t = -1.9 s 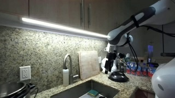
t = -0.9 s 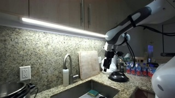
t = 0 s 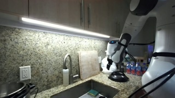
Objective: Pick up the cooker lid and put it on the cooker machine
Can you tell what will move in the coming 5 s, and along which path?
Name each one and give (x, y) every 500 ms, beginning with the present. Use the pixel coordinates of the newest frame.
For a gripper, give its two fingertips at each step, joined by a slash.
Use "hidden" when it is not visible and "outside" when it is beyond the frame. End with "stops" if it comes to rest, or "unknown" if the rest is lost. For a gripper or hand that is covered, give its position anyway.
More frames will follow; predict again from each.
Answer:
black cooker lid: (118, 77) (118, 77) (118, 77) (118, 76) (118, 76) (117, 76) (116, 75) (115, 75) (114, 76) (113, 77) (113, 78)
gripper: (111, 65)/(108, 70) (115, 61)/(112, 66) (114, 63)/(112, 69) (115, 69)/(115, 76) (117, 65)/(118, 72) (116, 66)/(117, 72) (115, 68)/(115, 72) (114, 71)/(114, 72) stops

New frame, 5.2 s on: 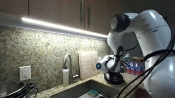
black cooker lid: (113, 78) (113, 75) (110, 72) (106, 70) (106, 70) (105, 71) (98, 74) (89, 81) (80, 88) (70, 78) (57, 75)
gripper: (113, 71)/(113, 72) (114, 69)/(114, 69) (110, 66)/(110, 67) (105, 64)/(105, 64) (105, 64)/(105, 64) (104, 65)/(104, 66) (97, 68)/(97, 69) (89, 71)/(89, 72) (78, 77)/(78, 78) (69, 68)/(69, 68) (59, 64)/(59, 65)

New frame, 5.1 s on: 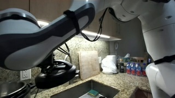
black cooker lid: (56, 75) (38, 76) (23, 79) (15, 80) (7, 82) (4, 83) (5, 83) (5, 83) (7, 83) (9, 82) (10, 81)
gripper: (57, 64)/(57, 64) (41, 63)/(41, 63) (26, 67)/(26, 67) (10, 70)/(10, 71) outside outside outside outside outside outside outside

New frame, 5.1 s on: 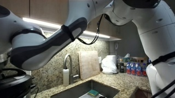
black cooker lid: (10, 81) (9, 82) (8, 83) (7, 84) (7, 83) (6, 82) (5, 83) (5, 83) (6, 84) (7, 84) (8, 85)
gripper: outside outside outside outside outside outside outside outside outside outside (2, 78)/(2, 79)

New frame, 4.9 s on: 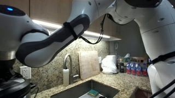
gripper: (1, 78)/(1, 79) (2, 79)/(2, 80) (2, 79)/(2, 79) (4, 78)/(4, 79) (7, 78)/(8, 78) (10, 77)/(10, 78) (11, 77)/(11, 78) (12, 77)/(12, 78) (16, 74)/(14, 79) (24, 70)/(17, 81) (24, 68)/(15, 83)

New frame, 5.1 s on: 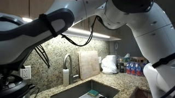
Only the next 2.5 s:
gripper: (23, 68)/(14, 83) (22, 70)/(9, 88) (39, 60)/(24, 74) (62, 58)/(48, 68) (85, 52)/(74, 58) (101, 47)/(93, 50)

